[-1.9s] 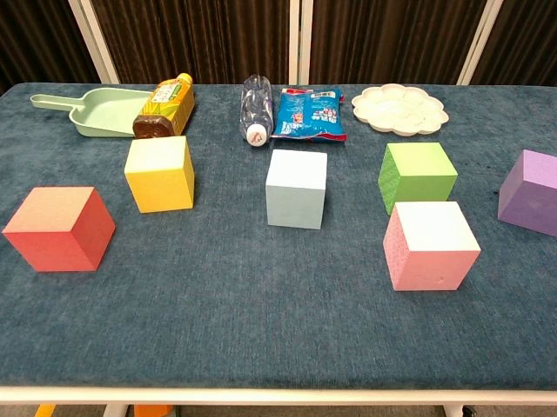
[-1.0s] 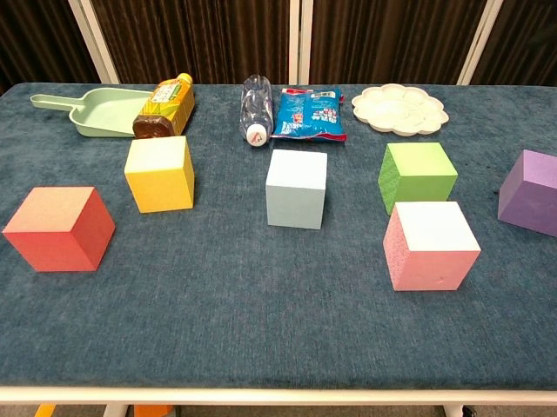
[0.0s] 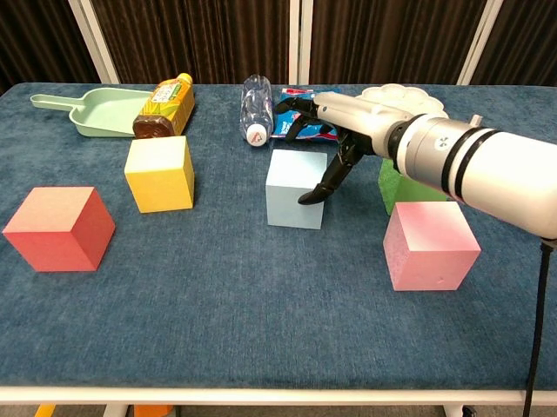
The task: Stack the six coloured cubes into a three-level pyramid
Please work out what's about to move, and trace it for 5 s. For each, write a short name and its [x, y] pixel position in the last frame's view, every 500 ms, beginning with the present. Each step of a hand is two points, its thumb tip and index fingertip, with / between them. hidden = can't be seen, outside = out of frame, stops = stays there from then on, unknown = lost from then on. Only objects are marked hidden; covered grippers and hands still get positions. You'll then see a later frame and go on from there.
light blue cube: [297, 188] [286, 173] [273, 156] stops
yellow cube: [161, 174] [161, 174] [161, 174] [161, 174] [161, 174] [161, 174] [161, 174] [161, 174] [167, 163] [190, 139] [210, 137]
left robot hand: outside outside outside outside outside outside [133, 175]/[169, 109] [150, 184]/[184, 118] [168, 178]/[202, 116] [188, 154]/[229, 97] [208, 151]/[250, 99]
right robot hand: [299, 201]/[276, 110] [284, 182]/[267, 104] [270, 162]/[252, 91] [266, 159]/[246, 92] [300, 130]/[277, 58] [409, 60]/[397, 0] [477, 57]/[468, 0] [506, 60]/[499, 0] [514, 65]/[506, 0] [523, 65]/[515, 0] [525, 67]/[517, 0]

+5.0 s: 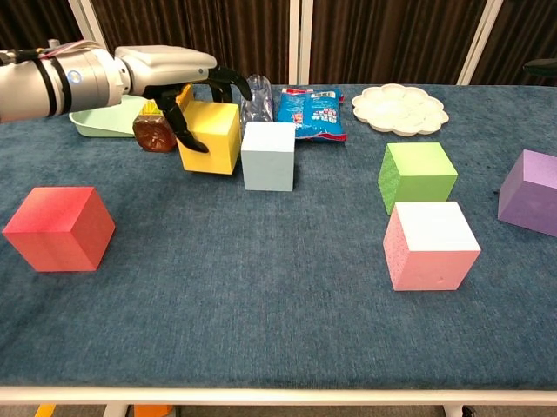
light blue cube: [268, 155] [272, 156] [274, 156] [275, 156] [276, 156] [276, 156] [276, 156] [278, 155] stops
yellow cube: [210, 136] [220, 146] [224, 149] [226, 149] [225, 151] [225, 153] [225, 153] [228, 152] stops
left robot hand: [207, 150]/[250, 98] [219, 159]/[261, 108] [224, 162]/[265, 112] [225, 162]/[265, 113] [224, 163]/[264, 115] [217, 169]/[257, 116] [212, 168]/[252, 113] [216, 166]/[255, 112] [220, 164]/[259, 111] stops
right robot hand: [525, 67]/[517, 0] [527, 69]/[519, 0] [529, 71]/[521, 0] [531, 73]/[523, 0] [533, 73]/[525, 0] [534, 73]/[526, 0] [536, 72]/[527, 0] [538, 72]/[529, 0] [541, 72]/[531, 0] [543, 72]/[532, 0] [545, 73]/[532, 0]

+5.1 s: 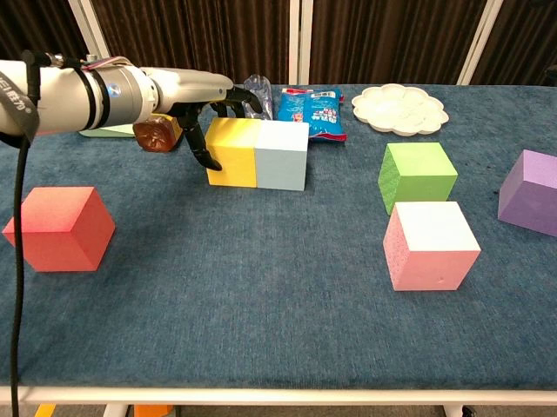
green cube: [416, 178] [416, 178] [416, 178] [410, 172] [367, 146] [349, 148] [341, 153] [333, 155] stops
left robot hand: [220, 169]/[261, 111] [167, 145]/[210, 68] [64, 114]/[103, 15] [54, 116]/[92, 17] [45, 111]/[82, 10] [40, 114]/[77, 11] [38, 118]/[75, 15] [37, 119]/[74, 18] [37, 122]/[75, 19] stops
right robot hand: [546, 74]/[533, 0] [523, 114]/[499, 38] [459, 189]/[420, 102] [410, 181]/[386, 108] [364, 151]/[349, 83] [343, 154]/[330, 87] [334, 158]/[321, 93] [327, 161]/[313, 95] [324, 162]/[310, 96] [329, 164]/[313, 98] [331, 162]/[318, 96]

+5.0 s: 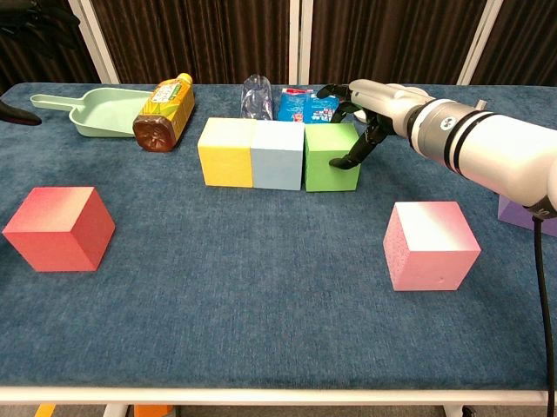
left robot hand: [40, 122]/[78, 22] [40, 124]/[79, 24] [39, 127]/[78, 27] [39, 123]/[78, 23] [40, 123]/[78, 24] [38, 126]/[78, 26] [40, 125]/[78, 25] [38, 125]/[77, 25] [30, 126]/[71, 25] [15, 153]/[64, 50] [19, 219]/[80, 124]
right robot hand: [331, 162]/[318, 96] [331, 160]/[318, 93] [329, 162]/[318, 94] [328, 160]/[318, 93] [326, 162]/[314, 96] [324, 162]/[312, 96] [324, 162]/[312, 95] [323, 162]/[312, 95] [350, 148]/[334, 77] [442, 102]/[420, 17] [491, 97]/[468, 7]

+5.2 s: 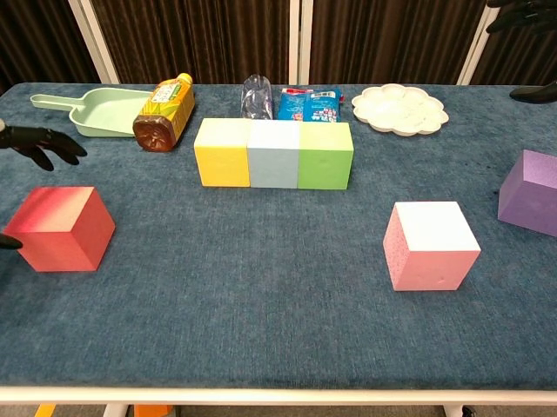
red cube: [61, 228] [61, 228] [61, 228] [64, 221] [115, 147] [180, 88] [226, 86] [231, 96] [233, 100] [238, 107] [240, 106]
left robot hand: [21, 245]/[86, 154] [42, 257]/[93, 179] [45, 253]/[99, 184] [47, 242]/[94, 180] [97, 162]/[137, 102] [164, 99]/[202, 42] [214, 96]/[252, 43] [222, 105]/[259, 56] [226, 108]/[259, 61] [232, 116]/[259, 63] [235, 115]/[264, 63]
right robot hand: [511, 95]/[487, 3] [510, 101]/[487, 11] [512, 107]/[489, 19] [511, 110]/[489, 22] [533, 94]/[513, 17] [549, 83]/[531, 13] outside outside outside outside outside

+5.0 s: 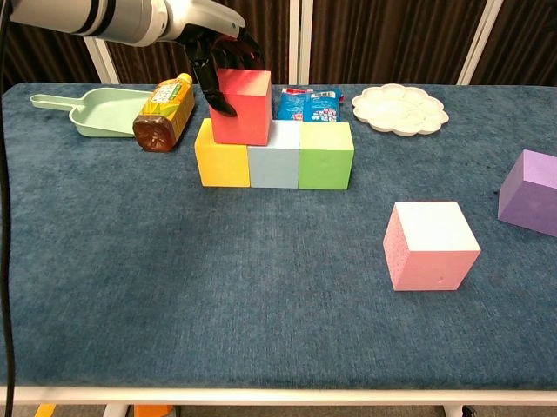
pink cube: [429, 246] [429, 246] [429, 246] [429, 246] [429, 246] [429, 246] [429, 246] [429, 246] [430, 238] [435, 178] [396, 93]
left robot hand: [235, 115]/[264, 63] [236, 117]/[262, 63] [235, 120]/[268, 67] [224, 114]/[263, 49] [159, 86]/[193, 9] [72, 98]/[98, 21] [56, 115]/[87, 30] [52, 119]/[84, 35] [49, 121]/[82, 37] [44, 114]/[73, 27] [34, 110]/[61, 23]
right robot hand: outside outside outside outside outside [529, 218]/[468, 114] [472, 268]/[413, 160] [451, 277]/[394, 172] [454, 266]/[386, 162] [449, 199]/[399, 89] [405, 106]/[364, 10]

